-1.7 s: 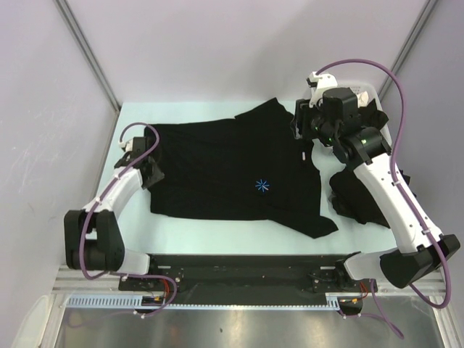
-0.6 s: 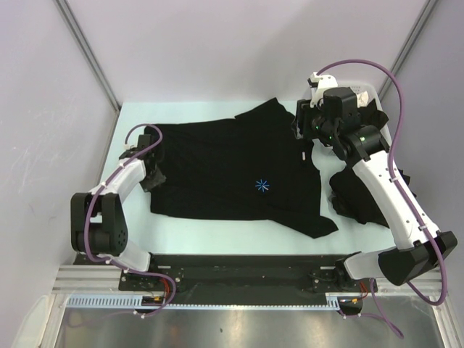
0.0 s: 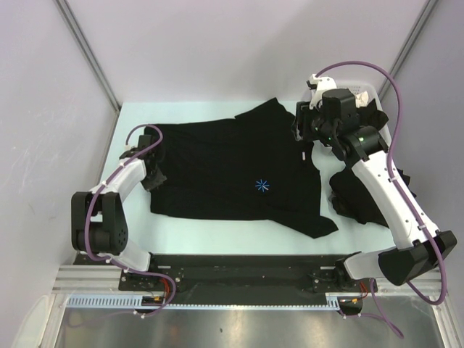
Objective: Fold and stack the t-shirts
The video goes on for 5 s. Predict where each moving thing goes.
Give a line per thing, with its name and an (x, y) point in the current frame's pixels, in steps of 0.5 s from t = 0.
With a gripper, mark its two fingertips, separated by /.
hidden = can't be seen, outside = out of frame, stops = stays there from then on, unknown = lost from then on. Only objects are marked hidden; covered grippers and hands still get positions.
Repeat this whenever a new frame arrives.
robot's left gripper: (156, 188)/(156, 188) (153, 190)/(157, 188) (150, 191)/(157, 187) (147, 189)/(151, 187) (152, 188)/(156, 186) (155, 188)/(157, 187) (158, 189)/(158, 189) (161, 192)/(161, 192) (156, 209)/(156, 209) (153, 214)/(155, 213) (159, 218)/(160, 218)
robot's right gripper: (293, 127)/(306, 125) (294, 127)/(306, 125) (294, 128)/(306, 126) (294, 128)/(306, 126) (293, 128)/(306, 126) (293, 128)/(306, 126) (293, 128)/(305, 126) (288, 128)/(300, 126) (286, 128)/(299, 126) (286, 130)/(299, 128) (286, 137)/(300, 135)

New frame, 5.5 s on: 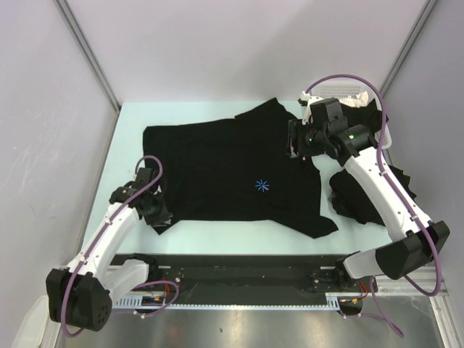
robot's left gripper: (166, 222)/(168, 222) (175, 220)/(177, 219) (177, 213)/(179, 212) (177, 212)/(179, 211) (179, 210)/(181, 209) (180, 209)/(182, 209) (179, 209)/(181, 208) (178, 208)/(180, 207) (179, 207)/(180, 206) stops
robot's right gripper: (287, 151)/(301, 149) (265, 169)/(279, 166) (247, 200)/(260, 195) (267, 197)/(281, 192) (288, 202)/(304, 201) (286, 213)/(301, 213) (282, 212)/(296, 213) (277, 213)/(288, 213) (280, 216)/(282, 215) (284, 223)/(284, 223) (282, 243)/(285, 242)

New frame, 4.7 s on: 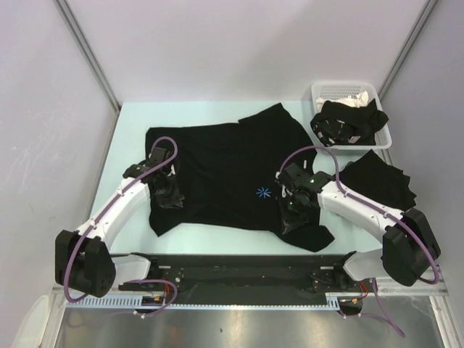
robot's left gripper: (179, 206)/(181, 205) (180, 203)/(182, 202) (181, 202)/(183, 202) (183, 198)/(185, 197) (185, 191)/(187, 191) stops
robot's right gripper: (283, 232)/(283, 232) (285, 241)/(289, 240) (303, 233)/(310, 232) (311, 229)/(325, 230) (307, 231)/(321, 233) (313, 232)/(313, 232) (309, 207)/(309, 207) (314, 196)/(314, 196) (317, 206)/(317, 206) (304, 204)/(306, 204) (310, 191)/(316, 191)

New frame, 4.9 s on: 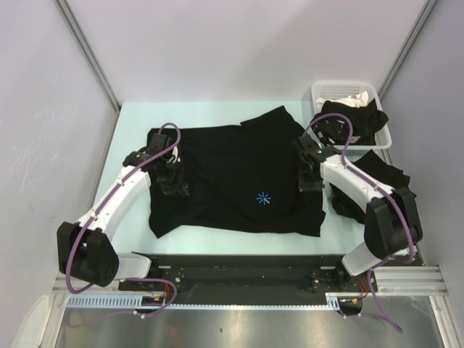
robot's left gripper: (186, 193)/(188, 193) (186, 190)/(188, 189) (186, 185)/(188, 185) (185, 187)/(187, 186) (186, 189)/(189, 188) (187, 188)/(190, 188) (188, 189)/(191, 188) (191, 189)/(194, 188) (193, 190)/(196, 189) stops
robot's right gripper: (306, 192)/(311, 192) (317, 197)/(323, 198) (319, 212)/(328, 216) (315, 216)/(325, 221) (314, 220)/(324, 225) (312, 224)/(322, 228) (313, 223)/(319, 226) stops

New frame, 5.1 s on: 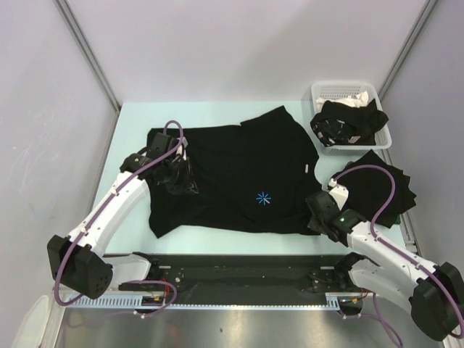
robot's left gripper: (194, 191)/(197, 191) (194, 192)/(197, 191) (194, 192)/(197, 191) (194, 193)/(197, 193) (194, 193)/(197, 193) (184, 210)/(187, 209) (176, 215)/(179, 213) (172, 222)/(175, 220) (164, 222)/(169, 219) (158, 230)/(165, 225) (159, 236)/(166, 231)
robot's right gripper: (312, 222)/(317, 223) (312, 222)/(317, 223) (315, 224)/(315, 224) (315, 215)/(315, 215) (315, 203)/(315, 203) (313, 192)/(313, 192) (317, 194)/(317, 194) (321, 197)/(321, 197) stops

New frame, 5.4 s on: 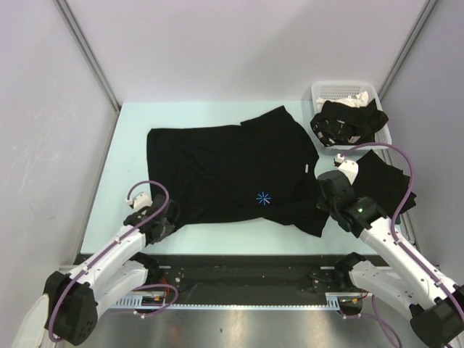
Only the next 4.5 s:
black t-shirt with blue star print: (236, 173) (237, 173) (238, 171) (238, 168) (238, 166) (237, 163) stops
robot's left gripper: (162, 232)/(165, 230) (162, 228)/(162, 228) (156, 212)/(156, 212) (152, 193)/(152, 193) (150, 183)/(150, 183) (144, 175)/(144, 175) (142, 170)/(142, 170) (148, 166)/(148, 166) (144, 165)/(148, 164) (139, 161)/(154, 159)
robot's right gripper: (325, 197)/(325, 197) (324, 197)/(324, 197) (326, 191)/(326, 191) (329, 180)/(329, 180) (326, 169)/(326, 169) (319, 158)/(319, 158) (320, 153)/(320, 153) (318, 155)/(318, 155) (312, 153)/(328, 152) (316, 150)/(334, 150)

